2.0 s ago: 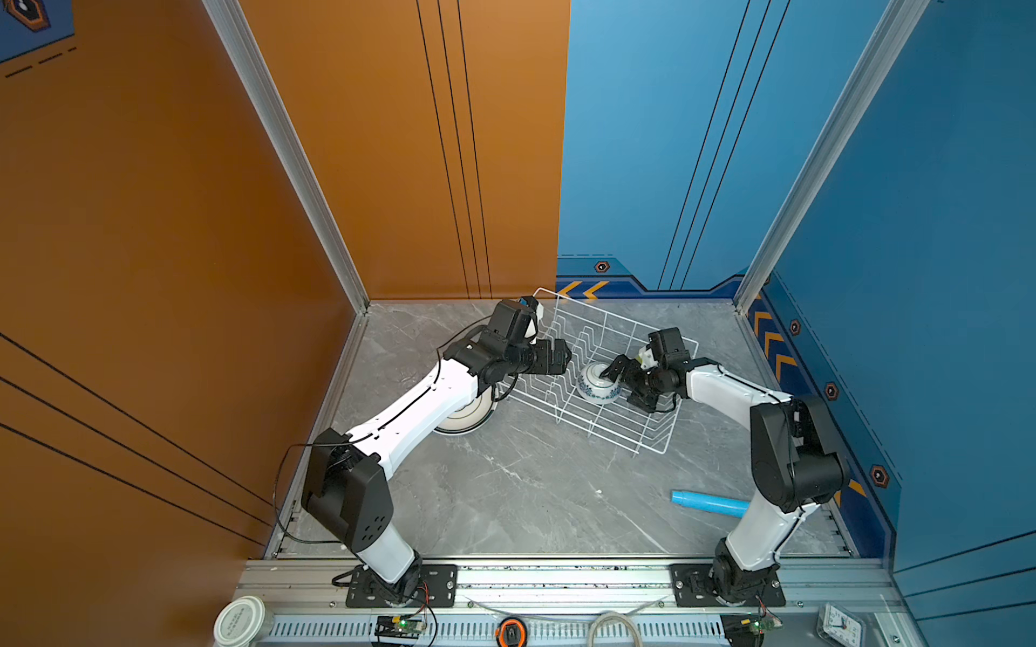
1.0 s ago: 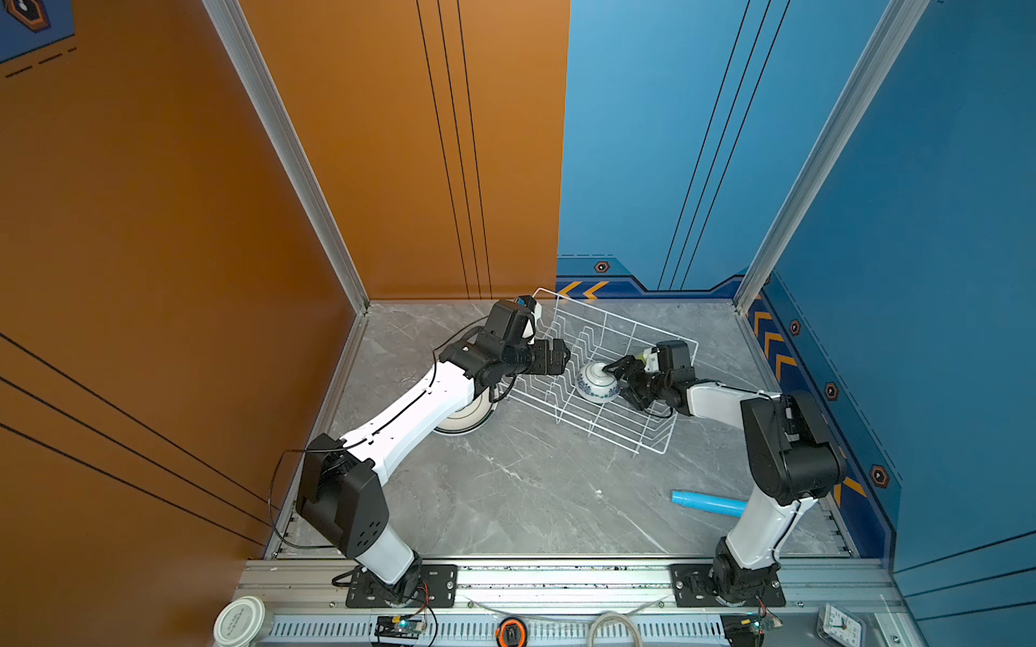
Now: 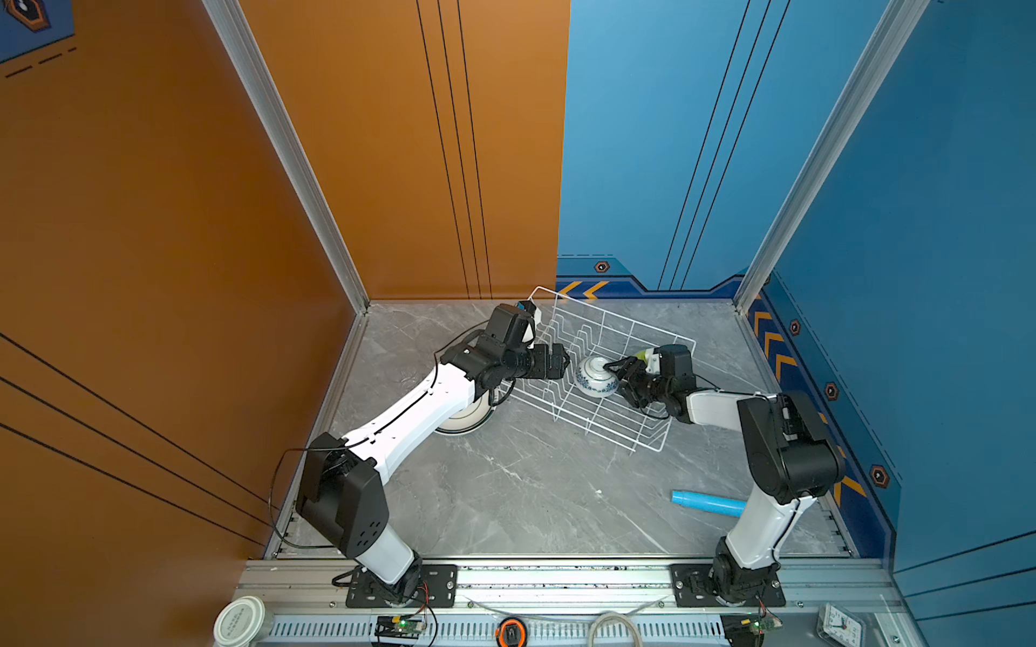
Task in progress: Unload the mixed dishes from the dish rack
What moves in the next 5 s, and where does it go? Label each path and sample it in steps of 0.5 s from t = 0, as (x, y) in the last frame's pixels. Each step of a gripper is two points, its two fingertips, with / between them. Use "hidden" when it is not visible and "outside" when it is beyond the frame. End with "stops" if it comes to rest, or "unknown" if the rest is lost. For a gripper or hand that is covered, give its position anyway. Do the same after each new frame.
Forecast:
blue and white patterned bowl: (596, 377) (598, 363) (598, 356) (597, 348) (595, 336) (588, 326) (586, 326) (583, 334) (556, 348) (490, 359) (405, 401)
robot's left gripper: (530, 359)/(568, 359) (537, 355)/(573, 354) (558, 341)/(576, 332) (570, 331)/(584, 320) (566, 334)/(578, 322) (580, 316)/(584, 305) (585, 309)/(585, 308) (584, 313)/(585, 311) (568, 329)/(569, 328) (511, 336)/(513, 335) (431, 378)/(433, 377)
robot's right gripper: (605, 367)/(615, 386) (611, 354)/(620, 373) (618, 342)/(626, 360) (611, 340)/(617, 359) (611, 331)/(615, 350) (606, 318)/(606, 337) (604, 316)/(602, 330) (603, 316)/(602, 333) (612, 319)/(622, 339) (622, 336)/(644, 357) (621, 340)/(648, 357)

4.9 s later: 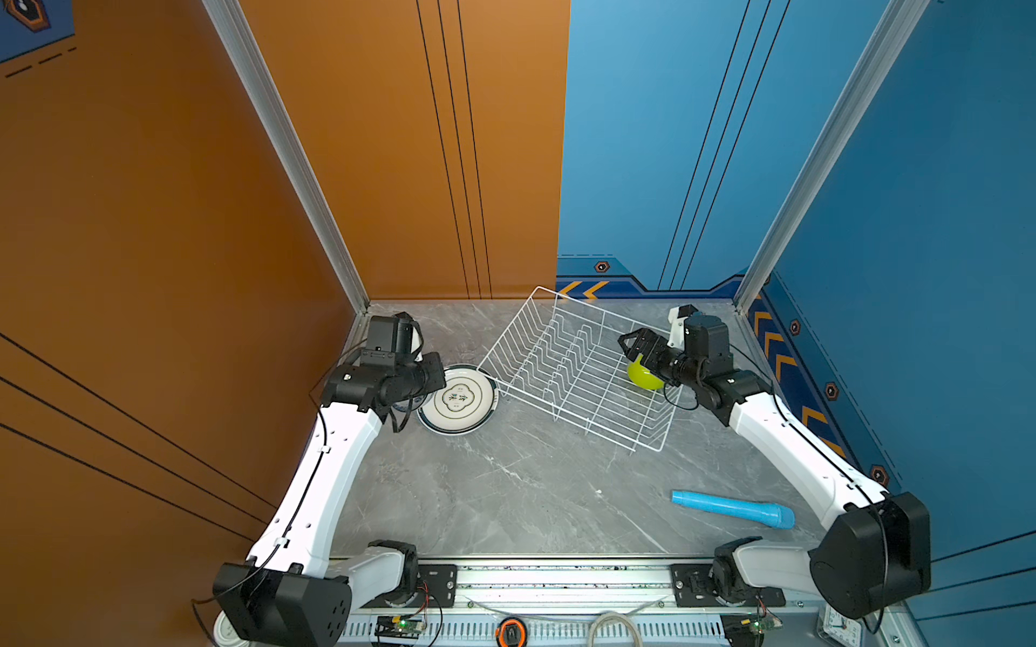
blue and white patterned bowl: (408, 396) (385, 432) (382, 433) (384, 429) (388, 429) stops
robot's left gripper: (435, 373)/(438, 372) (409, 416)/(411, 415) (406, 421)/(409, 420) (407, 419)/(409, 419) (411, 421)/(415, 419) (402, 421)/(428, 414) (401, 402)/(443, 394) (415, 387)/(458, 381) (423, 386)/(466, 381) stops
robot's right gripper: (620, 339)/(647, 357) (619, 350)/(651, 365) (631, 362)/(667, 374) (632, 373)/(670, 385) (623, 378)/(662, 388) (619, 374)/(658, 384) (619, 367)/(658, 374) (609, 365)/(646, 370) (616, 354)/(654, 357) (601, 358)/(637, 360) (569, 352)/(601, 358)

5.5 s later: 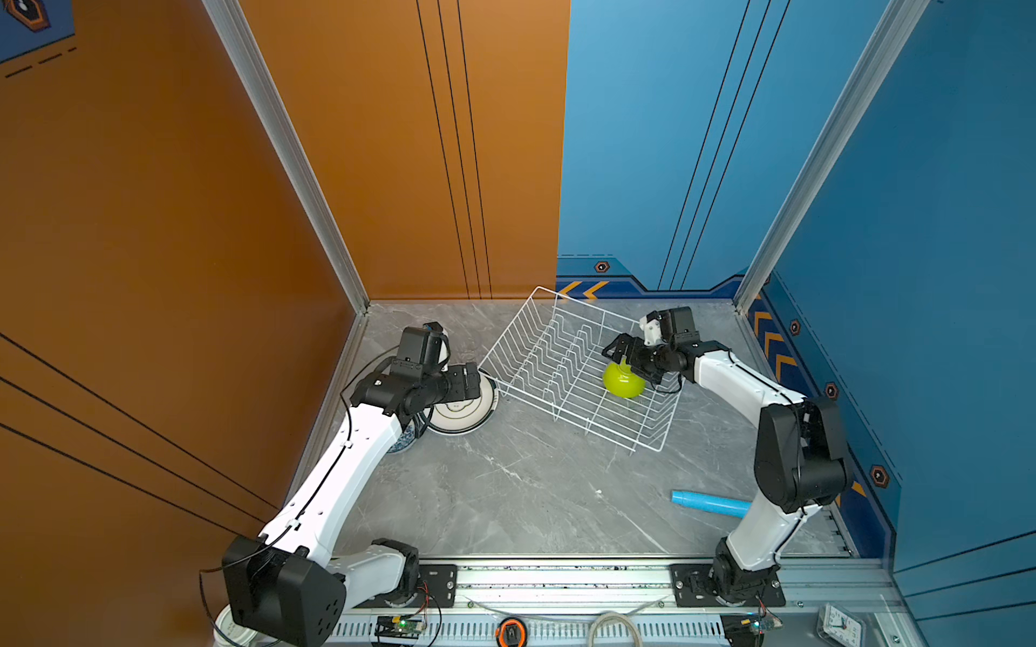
lime green bowl: (625, 378) (619, 375) (599, 374) (599, 374) (599, 372) (601, 368) stops
robot's right gripper: (603, 353)/(630, 369) (590, 348)/(619, 363) (574, 339)/(602, 352) (611, 353)/(639, 370) (606, 371)/(629, 387) (603, 367)/(619, 382) (602, 366)/(620, 382) (612, 354)/(632, 370) (607, 356)/(627, 372) stops

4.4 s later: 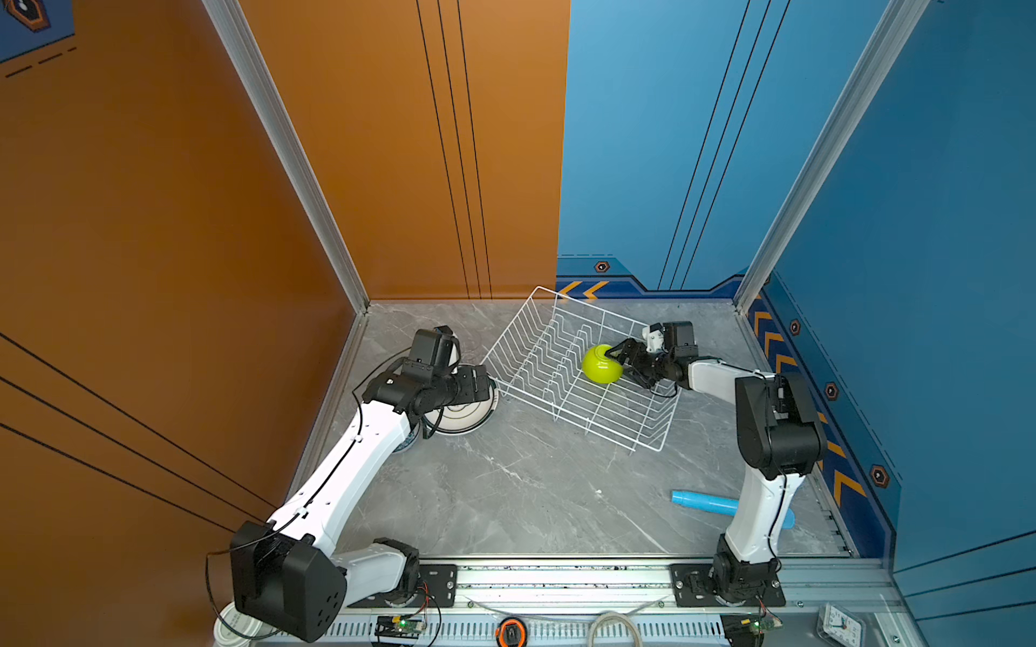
lime green bowl: (602, 364) (602, 364) (602, 364) (601, 364) (597, 361) (597, 359) (597, 359) (597, 345) (592, 318) (580, 312) (575, 304)
robot's left gripper: (448, 388)/(489, 382) (449, 388)/(489, 382) (449, 389)/(490, 382) (450, 389)/(490, 383) (450, 389)/(490, 383) (450, 389)/(491, 383) (451, 389)/(492, 383) (458, 382)/(498, 377) (488, 350)/(522, 337) (528, 323)/(543, 307) (545, 304)/(552, 292)
robot's right gripper: (607, 354)/(624, 371) (605, 353)/(624, 372) (605, 353)/(622, 373) (601, 353)/(617, 372) (600, 351)/(611, 367) (600, 348)/(611, 364) (600, 348)/(610, 364) (603, 332)/(609, 350) (603, 303)/(606, 320) (592, 300)/(595, 317) (588, 287)/(585, 305)

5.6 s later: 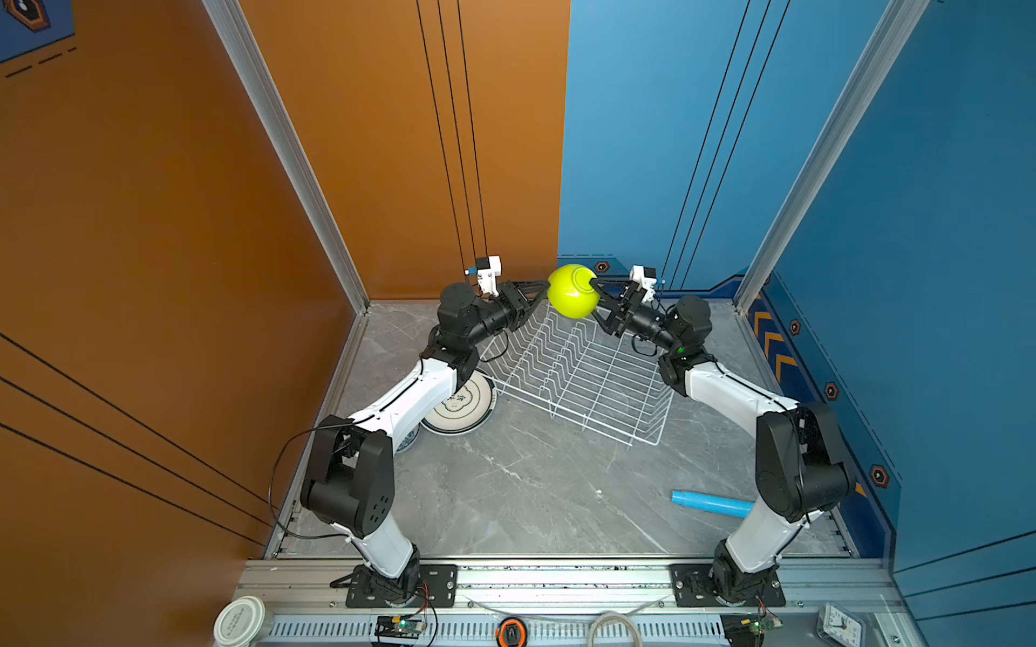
lime green bowl: (573, 291) (571, 283) (573, 274) (574, 268) (572, 273) (568, 282) (567, 288) (561, 296) (499, 334) (403, 393) (387, 425)
robot's left gripper: (549, 288)/(550, 284) (550, 278)/(551, 273) (558, 264)/(558, 260) (560, 258)/(559, 256) (562, 268)/(562, 266) (562, 272)/(562, 271) (562, 276)/(562, 275) (558, 284)/(559, 283) (511, 299)/(513, 298) (425, 381)/(428, 380) (408, 412)/(411, 412)
robot's right gripper: (590, 283)/(584, 301) (589, 276)/(580, 293) (591, 264)/(579, 281) (593, 261)/(579, 278) (590, 267)/(570, 291) (587, 272)/(568, 299) (583, 276)/(567, 302) (582, 279)/(571, 305) (584, 295)/(597, 315) (586, 330)/(615, 341) (595, 335)/(625, 346)

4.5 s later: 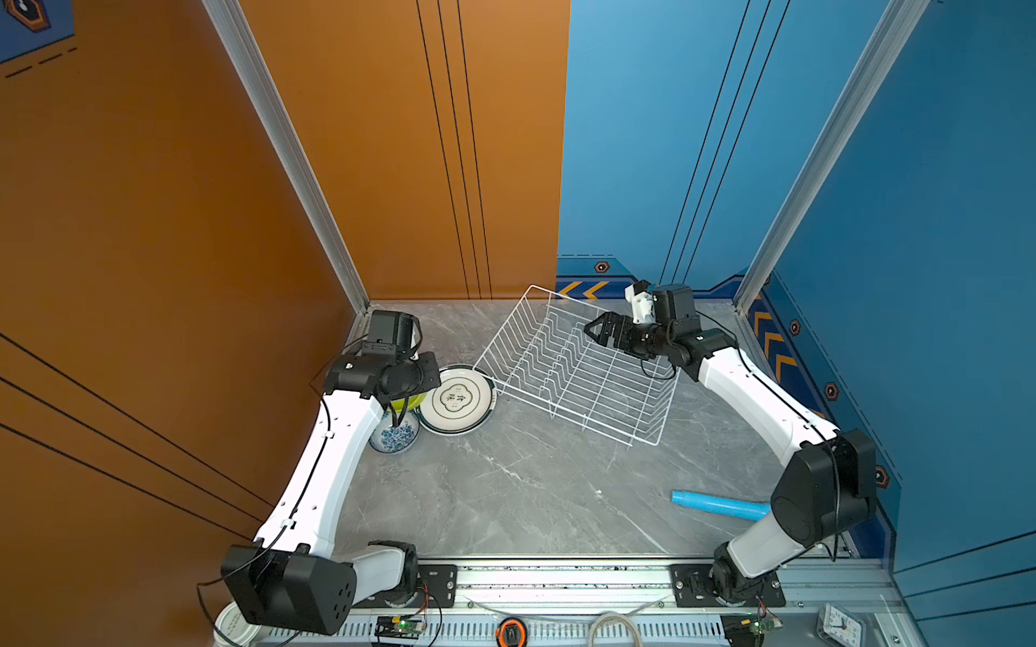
lime green bowl: (403, 393) (387, 425) (390, 430) (392, 430) hidden (390, 429) stops
robot's left gripper: (426, 375)/(429, 374) (409, 412)/(412, 411) (408, 417)/(413, 416) (387, 411)/(428, 400) (384, 403)/(426, 390) (384, 401)/(424, 392) (387, 397)/(426, 388) (397, 397)/(436, 392) (398, 394)/(437, 389) (399, 393)/(438, 389) (406, 388)/(444, 386)
robot's right gripper: (586, 329)/(615, 340) (595, 335)/(625, 346) (600, 340)/(631, 351) (614, 336)/(645, 347) (663, 347)/(703, 358) (702, 375)/(747, 392) (712, 381)/(755, 401) (708, 388)/(749, 407) (688, 383)/(731, 394) stops

